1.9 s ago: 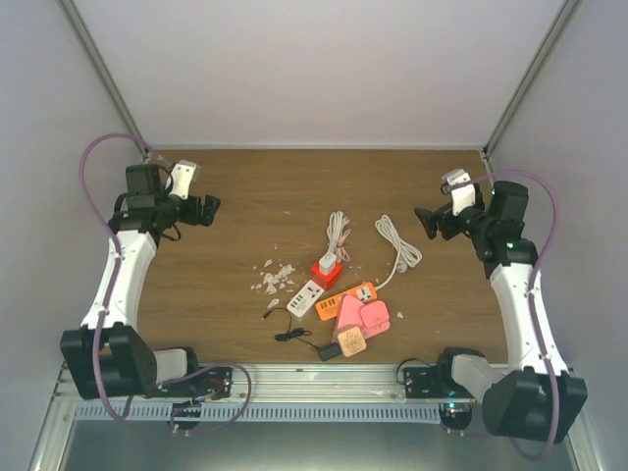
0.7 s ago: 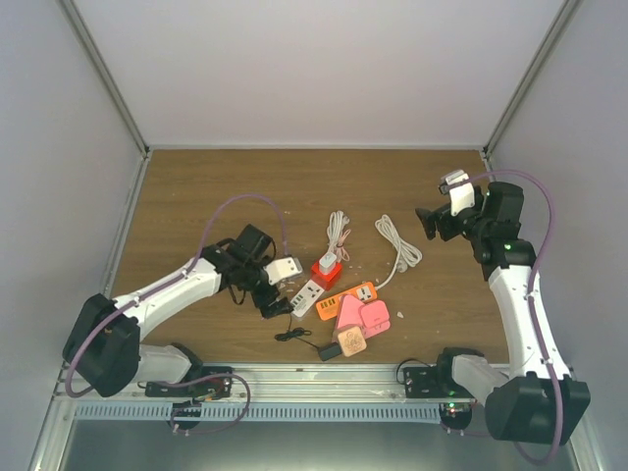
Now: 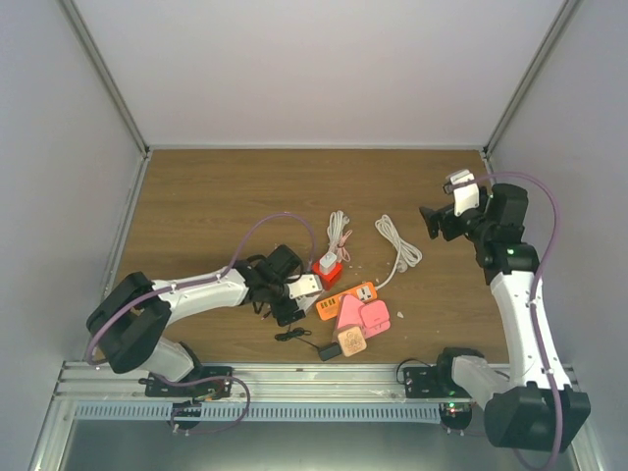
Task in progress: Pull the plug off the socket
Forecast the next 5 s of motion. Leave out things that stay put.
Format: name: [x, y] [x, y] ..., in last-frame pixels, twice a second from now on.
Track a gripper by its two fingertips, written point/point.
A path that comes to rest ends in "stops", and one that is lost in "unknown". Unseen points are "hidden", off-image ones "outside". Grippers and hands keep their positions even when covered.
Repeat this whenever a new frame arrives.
white power strip: [312, 291] [311, 286] [308, 273] [298, 257] [294, 250] stops
red cube adapter: [327, 273] [328, 270] [326, 260] [313, 242] [306, 232] [313, 234] stops
white charger plug with pink cable: [328, 262] [329, 259] [326, 250] [313, 232] [306, 219] [313, 223] stops
robot's left gripper: [292, 286]/[302, 317] [291, 284]/[300, 309] [280, 270]/[290, 287] [269, 255]/[278, 268] [267, 255]/[279, 266] [270, 251]/[292, 272] [271, 217]/[294, 241] [266, 204]/[292, 228] [266, 195]/[294, 216] [267, 201]/[294, 222] [275, 209]/[299, 231]
robot's right gripper: [421, 209]/[457, 191] [421, 212]/[457, 194] [420, 214]/[455, 196] [413, 217]/[445, 196] [404, 215]/[434, 192] [392, 219]/[420, 196] [369, 231]/[394, 204] [338, 246]/[360, 216] [321, 258]/[340, 233] [317, 251]/[332, 231] [309, 245]/[327, 225]

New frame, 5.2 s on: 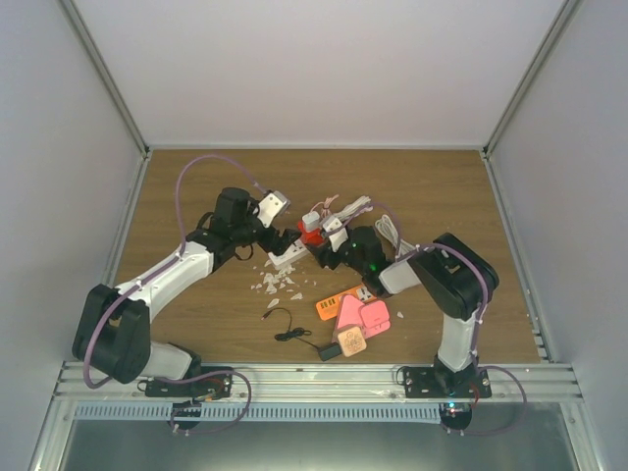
robot's left gripper: [279, 213]/[300, 234] [282, 216]/[303, 235] [285, 217]/[302, 234] [291, 224]/[307, 242] [295, 228]/[309, 243] [300, 227]/[311, 238] stops

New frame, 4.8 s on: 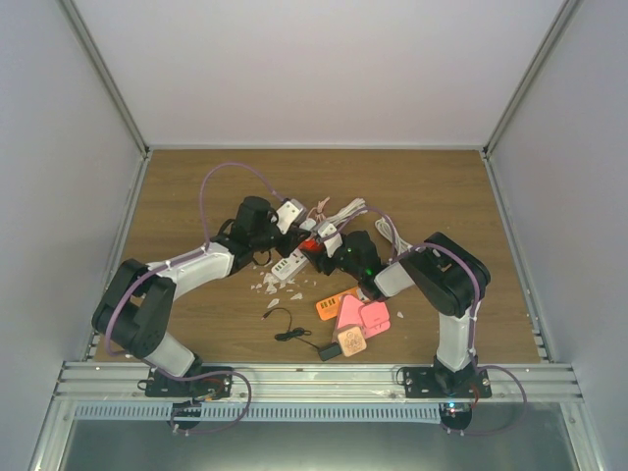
white charger plug with pink cable: [308, 226] [306, 221] [300, 201] [263, 168] [211, 161] [199, 177] [195, 186] [192, 191] [189, 194] stops
robot's left gripper: [303, 227]/[309, 233] [302, 222]/[309, 228] [295, 200]/[302, 206] [257, 167]/[264, 170] [205, 161]/[212, 160] [193, 177]/[198, 176] [190, 187]/[195, 185] [183, 191]/[194, 187] [173, 194]/[194, 189] [183, 190]/[207, 194] [258, 227]/[270, 241]
robot's right gripper: [303, 250]/[317, 234] [303, 250]/[317, 234] [303, 250]/[317, 234] [303, 250]/[317, 234] [303, 251]/[317, 235] [303, 252]/[316, 236] [303, 252]/[316, 236] [302, 252]/[315, 235] [302, 252]/[315, 235] [304, 262]/[320, 240] [305, 263]/[321, 240]

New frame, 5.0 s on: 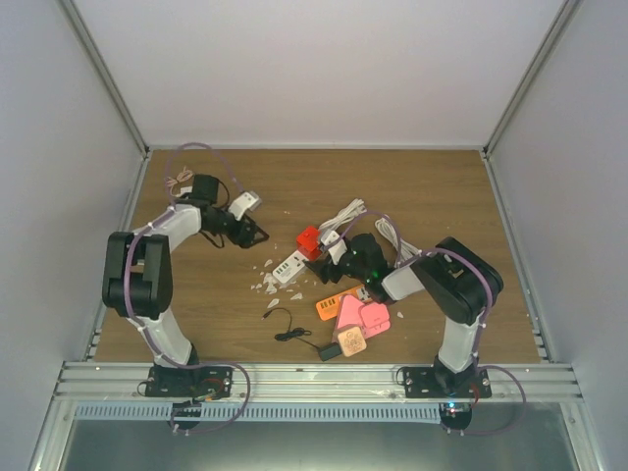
red cube adapter: [311, 241] [311, 241] [310, 241] [310, 240] [310, 240] [309, 234] [310, 223] [314, 201] [315, 190] [316, 183] [317, 183]
robot's left gripper: [253, 224]/[267, 237] [280, 246]/[288, 257] [288, 253]/[297, 262] [288, 255]/[297, 263] [287, 254]/[296, 262] [287, 255]/[295, 262] [281, 251]/[290, 257] [273, 207]/[289, 224] [286, 186]/[304, 217] [295, 179]/[315, 211] [299, 179]/[319, 206]
robot's right gripper: [305, 263]/[321, 241] [303, 258]/[319, 237] [304, 252]/[317, 235] [304, 252]/[317, 235] [303, 252]/[317, 235] [302, 246]/[316, 230] [303, 240]/[318, 225] [306, 209]/[321, 197] [306, 197]/[320, 186] [306, 192]/[319, 181] [305, 194]/[317, 182]

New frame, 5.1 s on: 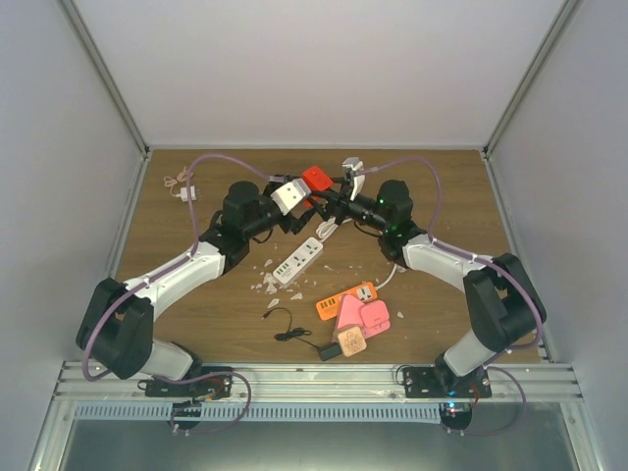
red cube adapter: [317, 183] [314, 182] [289, 178] [246, 164] [228, 164] [227, 173] stops
robot's left gripper: [301, 179]/[321, 206] [303, 181]/[319, 201] [278, 178]/[294, 194] [234, 168]/[252, 175] [216, 170]/[234, 174] [216, 179]/[234, 183] [215, 179]/[235, 184] [211, 174]/[238, 182] [202, 148]/[232, 159] [208, 160]/[237, 170] [208, 160]/[237, 170]
robot's right gripper: [305, 193]/[317, 182] [307, 191]/[319, 181] [307, 191]/[325, 175] [309, 193]/[329, 176] [307, 189]/[328, 171] [307, 189]/[328, 171] [311, 184]/[333, 166] [316, 206]/[329, 177] [327, 223]/[322, 198] [332, 227]/[325, 210] [331, 223]/[328, 217]

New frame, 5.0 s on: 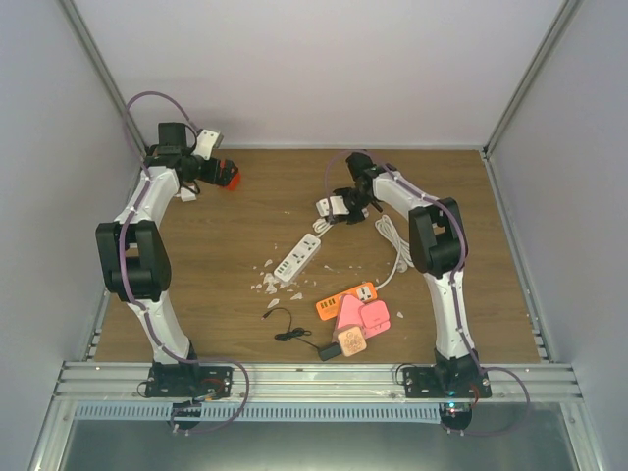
white power strip: [297, 258] [316, 235] [348, 216] [382, 203] [400, 199] stops
orange power strip: [346, 300] [346, 300] [346, 300] [346, 300] [346, 300] [346, 300] [346, 300] [347, 300] [345, 294] [340, 277] [336, 257]
pink triangular socket: [359, 318] [359, 318] [359, 318] [359, 318] [359, 318] [359, 318] [359, 318] [359, 318] [356, 313] [348, 296] [343, 276]
beige cube adapter: [351, 340] [351, 340] [351, 340] [351, 340] [351, 340] [351, 340] [351, 340] [351, 340] [345, 333] [331, 310] [327, 287]
black power adapter: [330, 351] [330, 351] [330, 351] [330, 351] [330, 351] [330, 351] [330, 351] [330, 351] [323, 342] [309, 316] [305, 292]
robot's left gripper: [208, 161]/[237, 170] [208, 161]/[237, 170] [209, 158]/[237, 169] [210, 157]/[238, 168] [255, 190]/[273, 212] [292, 257]/[294, 288] [308, 291]/[306, 326] [317, 295]/[318, 328] [327, 289]/[329, 316] [315, 272]/[316, 290] [312, 245]/[314, 261]
robot's right gripper: [332, 222]/[329, 217] [357, 208]/[356, 202] [394, 199]/[394, 194] [433, 197]/[434, 191] [456, 204]/[462, 187] [451, 203]/[463, 174] [431, 219]/[442, 189] [428, 225]/[439, 195] [428, 225]/[439, 195] [427, 227]/[438, 197] [423, 229]/[434, 198]

